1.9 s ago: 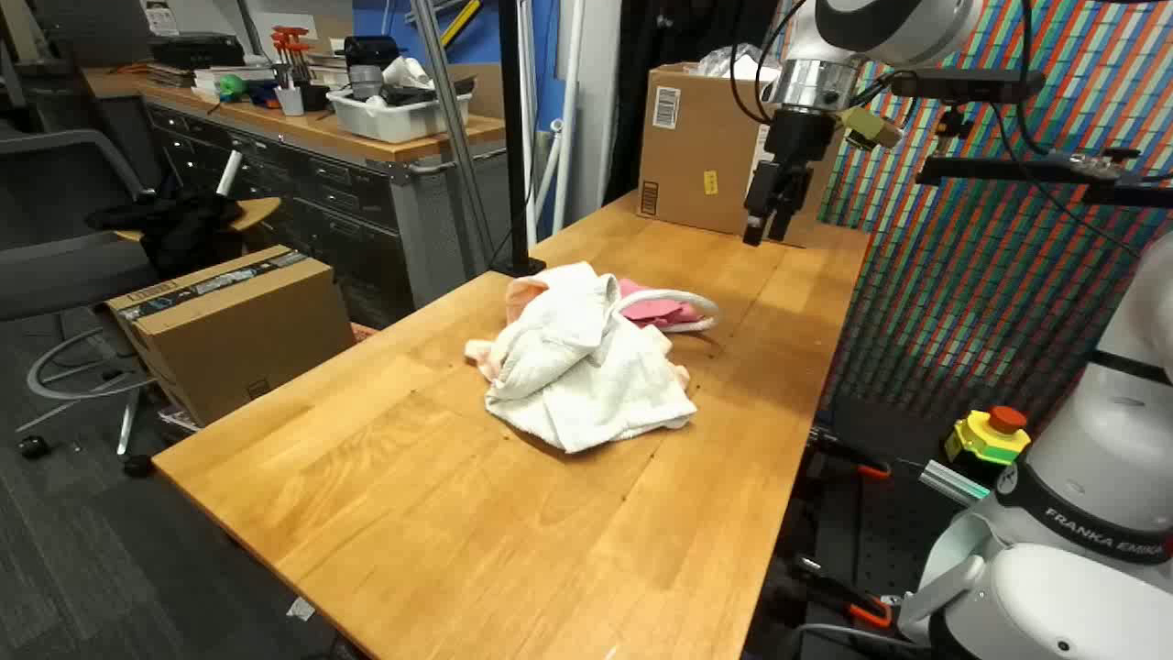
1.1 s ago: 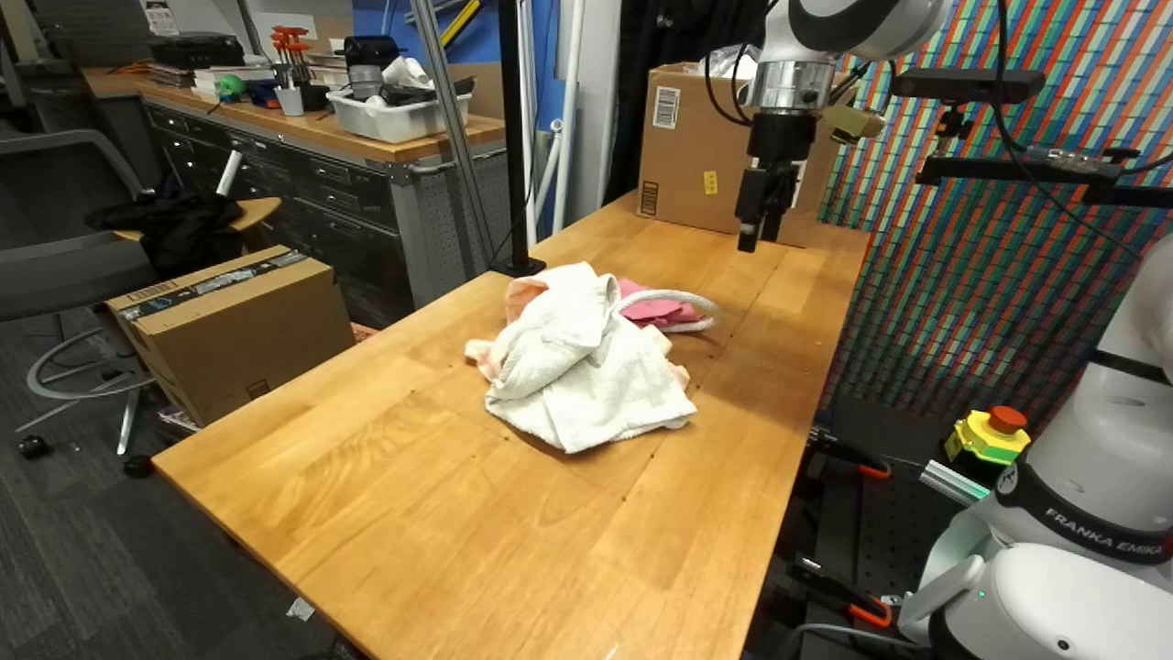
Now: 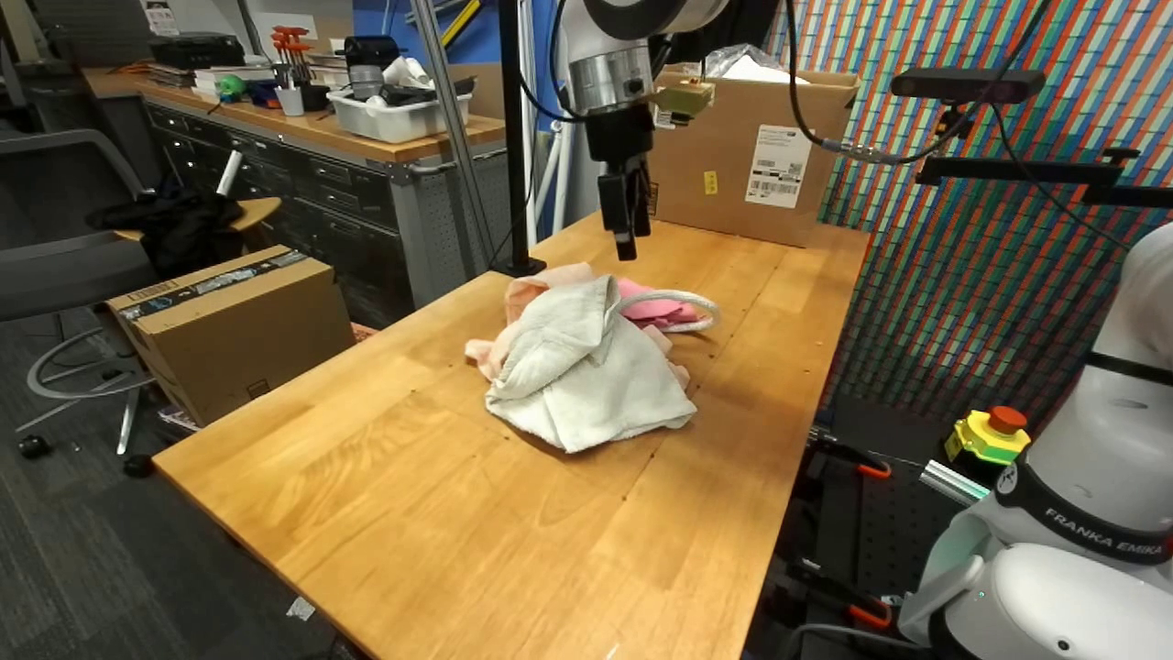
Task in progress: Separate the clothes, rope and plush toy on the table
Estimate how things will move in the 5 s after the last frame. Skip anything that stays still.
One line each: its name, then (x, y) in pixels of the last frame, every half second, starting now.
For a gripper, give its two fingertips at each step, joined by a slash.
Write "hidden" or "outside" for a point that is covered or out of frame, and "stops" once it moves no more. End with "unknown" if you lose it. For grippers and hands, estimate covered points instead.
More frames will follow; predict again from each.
white towel: (586, 365) (586, 365) (586, 365) (586, 365) (586, 365) (586, 365) (585, 360) (582, 334) (578, 307) (588, 253) (616, 167)
gripper: (643, 235)/(630, 258) (608, 247)/(594, 271) (591, 270)/(578, 295) (600, 281)/(585, 302) (601, 280)/(583, 296) (600, 298)/(582, 312) (596, 307)/(587, 314) (590, 306)/(588, 307) (579, 261)/(577, 262) (589, 120)/(586, 121) (634, 37)/(630, 37)

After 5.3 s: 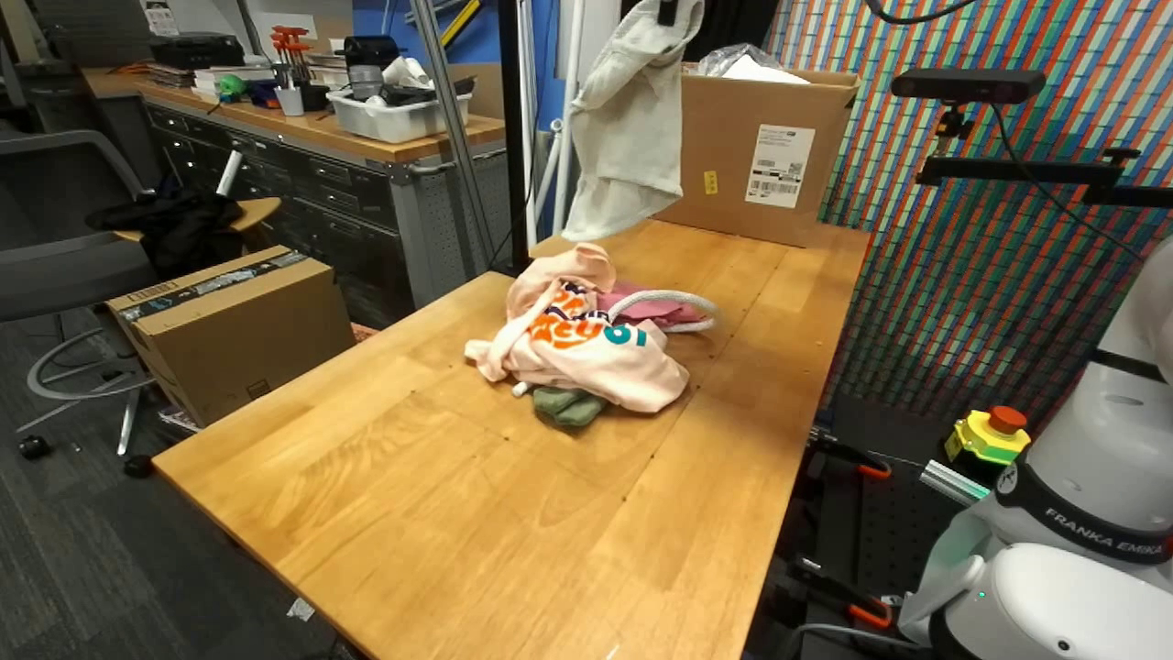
white towel: (630, 121) (707, 116) (764, 125) (737, 220) (728, 251) stops
gripper: (672, 23)/(668, 23) (758, 18)/(753, 19) (794, 45)/(789, 45) (801, 56)/(784, 58) (800, 59)/(758, 63) (735, 106)/(699, 111) (696, 176)/(676, 188) (641, 249)/(628, 272) (595, 248)/(583, 274) (568, 270)/(555, 299) (563, 284)/(552, 317)

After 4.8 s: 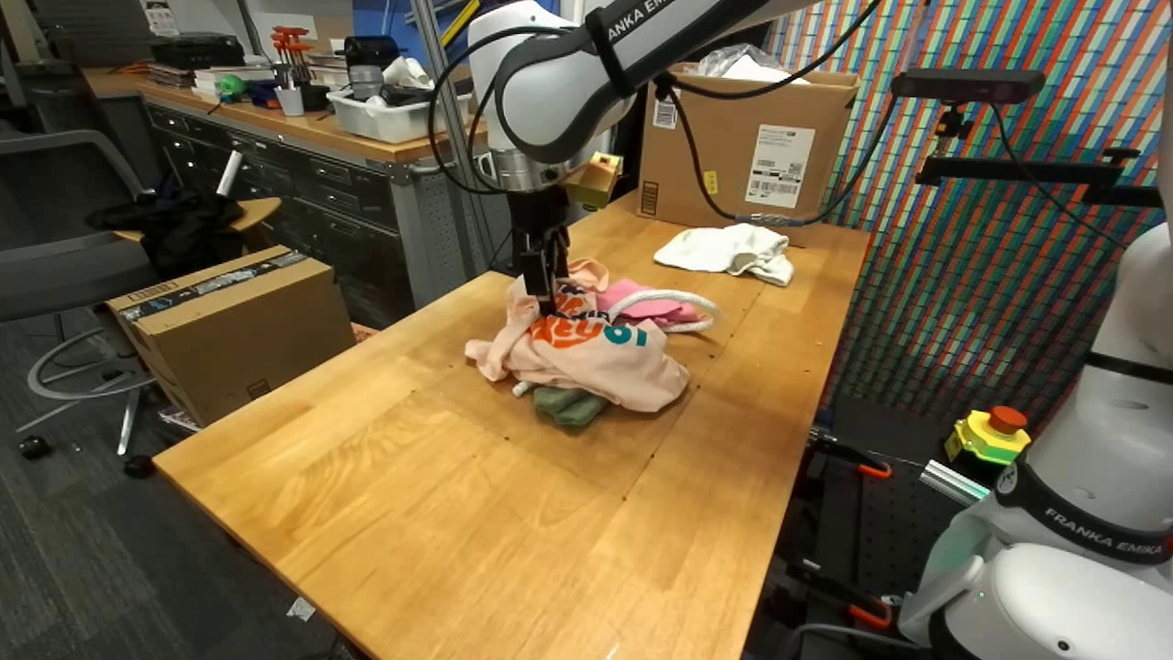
peach printed shirt: (575, 341) (577, 344) (582, 349) (588, 350) (579, 326) (551, 265) (542, 186) (539, 166) (512, 148) (487, 136) (486, 189)
pink cloth: (636, 310) (637, 310) (639, 310) (637, 308) (621, 294) (587, 254) (546, 191) (545, 164) (532, 147) (521, 135) (522, 187)
gripper: (563, 280)/(551, 311) (566, 293)/(555, 326) (578, 315)/(574, 329) (581, 304)/(580, 306) (554, 263)/(553, 265) (535, 168)/(533, 169) (527, 59)/(525, 58) (525, 28)/(522, 27) (522, 8)/(517, 8) outside (465, 60)/(459, 62)

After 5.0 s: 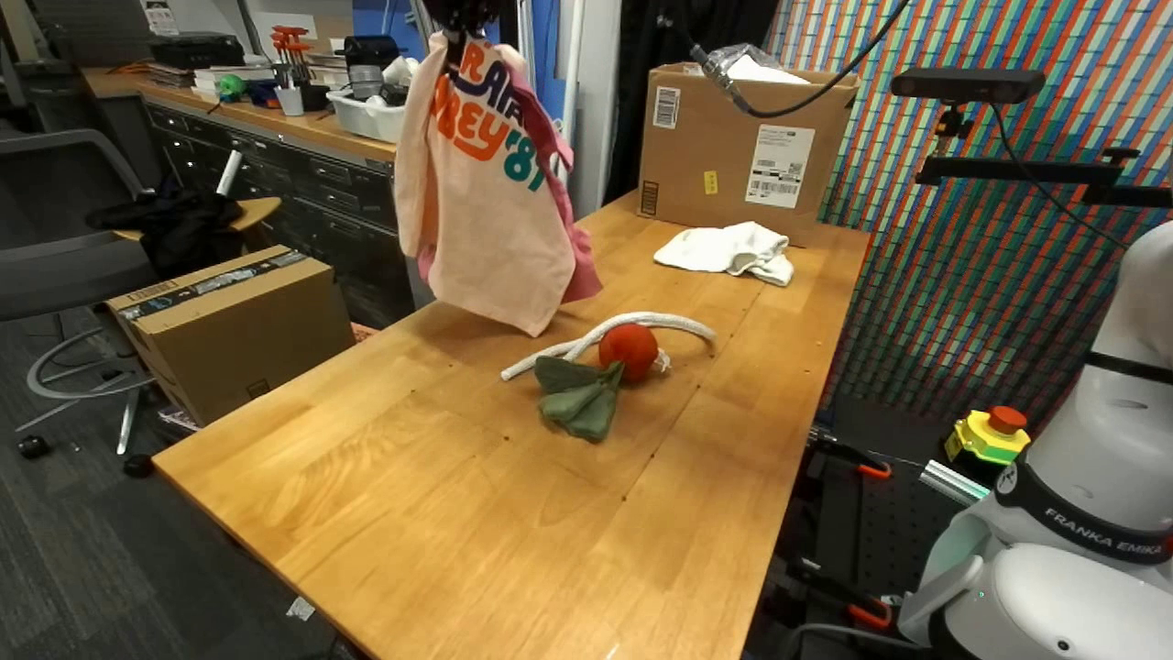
peach printed shirt: (486, 189) (446, 268) (427, 321) (416, 352) (414, 376) stops
pink cloth: (522, 187) (489, 261) (482, 315) (480, 323) stops
gripper: (465, 60)/(459, 62) (412, 166)/(405, 168) (386, 261)/(380, 264) (373, 282)/(359, 290) (387, 265)/(351, 286) (420, 257)/(386, 284) (437, 268)/(405, 296) (446, 284)/(415, 313) (456, 293)/(426, 322) (447, 293)/(417, 322) (448, 302)/(421, 331)

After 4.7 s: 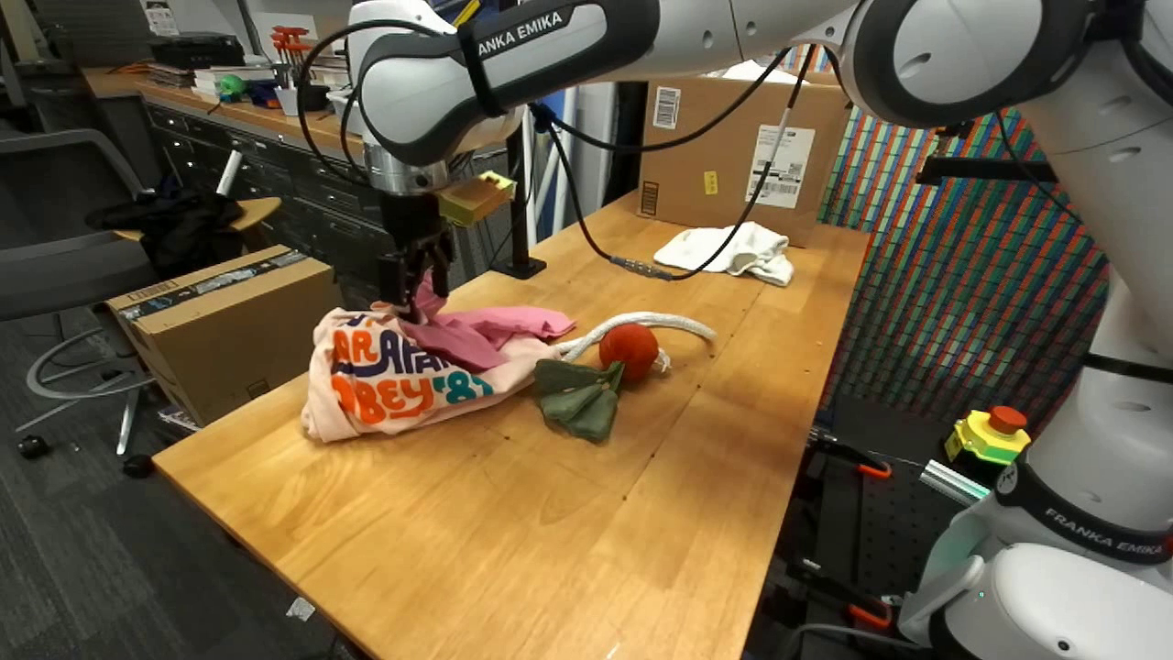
peach printed shirt: (414, 376) (414, 372) (419, 364) (425, 354) (443, 324) (463, 291) (482, 259) (513, 231) (532, 216) (526, 217) (507, 234)
pink cloth: (476, 326) (482, 328) (490, 324) (498, 319) (509, 292) (519, 263) (526, 216) (552, 162) (570, 131) (544, 129) (488, 157)
white rope: (612, 341) (612, 341) (616, 340) (619, 339) (628, 336) stops
gripper: (442, 296)/(413, 325) (455, 307)/(429, 336) (457, 322)/(444, 339) (459, 308)/(458, 310) (477, 251)/(476, 254) (493, 199)/(493, 202) (520, 119)/(519, 123) (559, 57)/(557, 61) (591, 34)/(589, 38) (561, 43)/(559, 46) (501, 91)/(499, 93)

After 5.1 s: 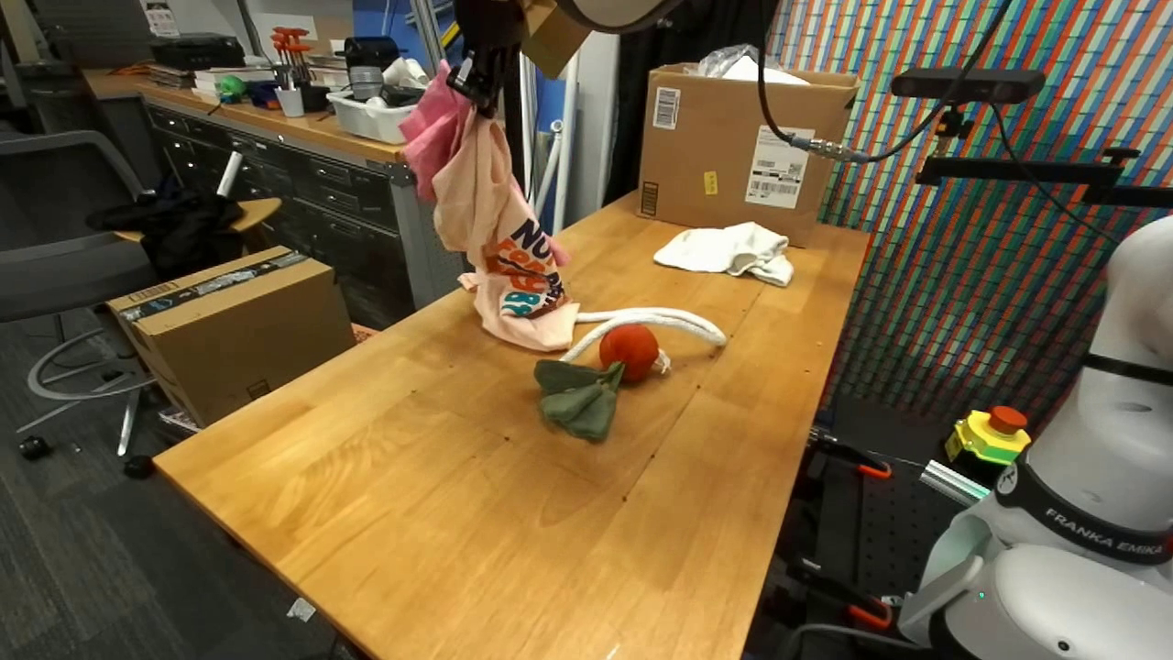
peach printed shirt: (502, 240) (490, 293) (471, 313) (442, 330) (421, 356) (417, 371) (414, 381) stops
pink cloth: (473, 169) (442, 249) (400, 297) (352, 322) (328, 369) (328, 382) (328, 392) stops
gripper: (486, 106)/(483, 109) (439, 213)/(437, 216) (383, 271)/(381, 273) (324, 295)/(322, 297) (299, 353)/(294, 357) (336, 354)/(311, 378) (350, 302)/(321, 338) (348, 318)/(336, 364) (338, 352)/(340, 403) (328, 352)/(338, 406) (347, 360)/(357, 405)

